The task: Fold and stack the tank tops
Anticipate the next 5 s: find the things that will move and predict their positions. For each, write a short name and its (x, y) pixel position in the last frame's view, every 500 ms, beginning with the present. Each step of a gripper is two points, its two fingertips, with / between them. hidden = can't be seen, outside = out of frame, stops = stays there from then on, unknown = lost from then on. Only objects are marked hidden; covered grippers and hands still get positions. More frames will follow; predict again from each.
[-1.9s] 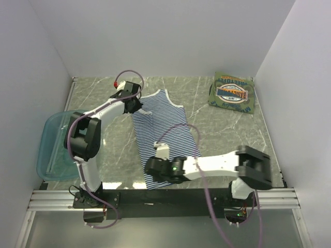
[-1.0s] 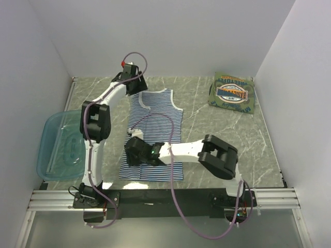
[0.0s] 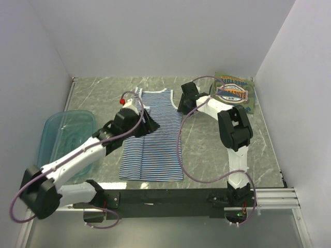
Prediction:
blue-and-white striped tank top: (154, 138) (156, 140) (157, 139) (158, 138) (165, 137) (165, 139) (162, 139) stops
robot's left gripper: (150, 129)/(159, 126) (160, 161)/(170, 162) (176, 176)/(184, 178) (173, 184)/(178, 186) (181, 184)/(181, 184) (174, 181)/(174, 181) (161, 178)/(161, 178) (151, 179)/(151, 179) (144, 180)/(148, 179) (144, 170)/(148, 169) (150, 165)/(152, 165)
robot's right gripper: (179, 112)/(184, 113) (184, 114)/(184, 114) (189, 120)/(189, 120) (190, 120)/(190, 120) (198, 120)/(198, 120) (199, 118)/(199, 118) (179, 111)/(179, 111) (170, 112)/(170, 112) (166, 110)/(171, 111) (172, 120)/(175, 121) (161, 161)/(163, 161)

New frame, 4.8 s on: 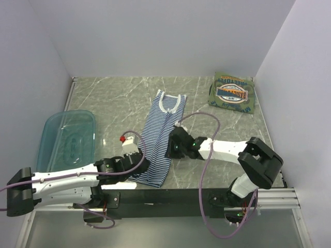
blue-and-white striped tank top: (160, 139) (160, 141) (160, 141) (160, 142) (163, 141) (163, 145) stops
robot's left gripper: (148, 162)/(150, 162) (149, 170)/(149, 170) (151, 170)/(151, 170) (153, 170)/(153, 170) (160, 169)/(160, 169) (159, 171)/(161, 170) (140, 176)/(146, 173) (136, 185)/(141, 182) (139, 187)/(144, 184) stops
robot's right gripper: (165, 155)/(168, 156) (158, 168)/(159, 168) (154, 183)/(155, 183) (158, 184)/(159, 185) (174, 178)/(175, 178) (173, 189)/(175, 189) (181, 187)/(186, 188) (176, 194)/(182, 196) (176, 196)/(180, 199) (179, 192)/(183, 195) (176, 191)/(180, 194)

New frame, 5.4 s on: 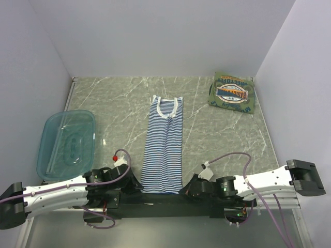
blue-and-white striped tank top: (163, 147) (163, 149) (163, 141) (164, 131) (165, 128) (164, 128) (165, 128) (165, 128) (164, 130) (162, 135) (161, 138)
robot's left gripper: (142, 188)/(142, 188) (141, 190)/(141, 190) (146, 162)/(146, 162) (148, 127)/(148, 127) (142, 119)/(149, 115) (142, 149)/(149, 146) (141, 146)/(148, 144) (144, 145)/(150, 142) (147, 146)/(147, 146) (142, 158)/(142, 158) (137, 163)/(142, 161)
robot's right gripper: (181, 192)/(181, 192) (181, 194)/(181, 194) (182, 170)/(182, 170) (182, 133)/(182, 133) (180, 124)/(188, 126) (178, 147)/(186, 148) (177, 152)/(184, 153) (176, 151)/(182, 152) (179, 152)/(180, 153) (176, 163)/(177, 163) (178, 166)/(183, 167)

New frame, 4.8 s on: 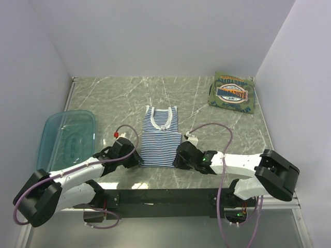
blue-and-white striped tank top: (161, 138) (161, 138) (161, 138) (161, 138) (161, 138) (161, 138) (161, 138) (158, 145) (157, 151) stops
robot's left gripper: (140, 162)/(143, 161) (137, 164)/(143, 162) (140, 163)/(143, 161) (141, 163)/(142, 162) (140, 163)/(144, 160) (137, 165)/(142, 162) (142, 162)/(145, 160) (145, 167)/(145, 167) (136, 181)/(141, 178) (139, 185)/(143, 182) (141, 184)/(142, 183)
robot's right gripper: (174, 164)/(178, 164) (179, 166)/(185, 168) (175, 165)/(180, 167) (179, 169)/(184, 171) (179, 167)/(185, 169) (178, 166)/(183, 168) (175, 165)/(180, 167) (178, 169)/(178, 169) (179, 178)/(179, 178) stops

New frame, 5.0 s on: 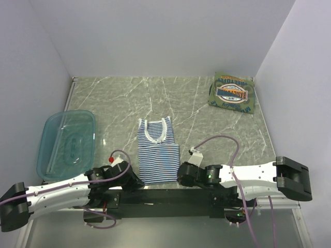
blue-and-white striped tank top: (158, 152) (158, 151) (158, 146) (157, 128) (156, 120) (155, 119) (158, 121) (158, 122) (157, 122) (161, 122) (183, 101)
robot's left gripper: (141, 185)/(143, 183) (139, 181)/(139, 181) (144, 161)/(144, 161) (144, 116)/(144, 116) (137, 107)/(144, 100) (146, 111)/(148, 110) (149, 129)/(150, 128) (150, 128)/(152, 126) (153, 129)/(155, 128) (155, 130)/(158, 129) (147, 113)/(151, 111)
robot's right gripper: (178, 180)/(178, 180) (175, 181)/(175, 181) (173, 161)/(173, 161) (177, 118)/(177, 118) (177, 106)/(183, 108) (161, 122)/(163, 123) (168, 136)/(170, 136) (177, 124)/(186, 128) (167, 123)/(175, 127) (170, 126)/(170, 126) (189, 99)/(189, 99)

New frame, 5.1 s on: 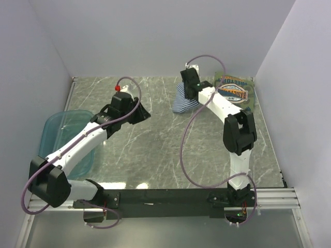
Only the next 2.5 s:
blue-and-white striped tank top: (186, 98) (207, 85) (224, 81) (231, 89) stops
robot's left gripper: (146, 116)/(150, 115) (141, 126)/(146, 125) (142, 129)/(146, 128) (142, 130)/(147, 129) (137, 128)/(143, 126) (135, 138)/(142, 136)
robot's right gripper: (192, 95)/(192, 95) (215, 80)/(215, 80) (229, 79)/(229, 79) (236, 84)/(250, 89) (204, 107)/(219, 111) (210, 129)/(226, 133)

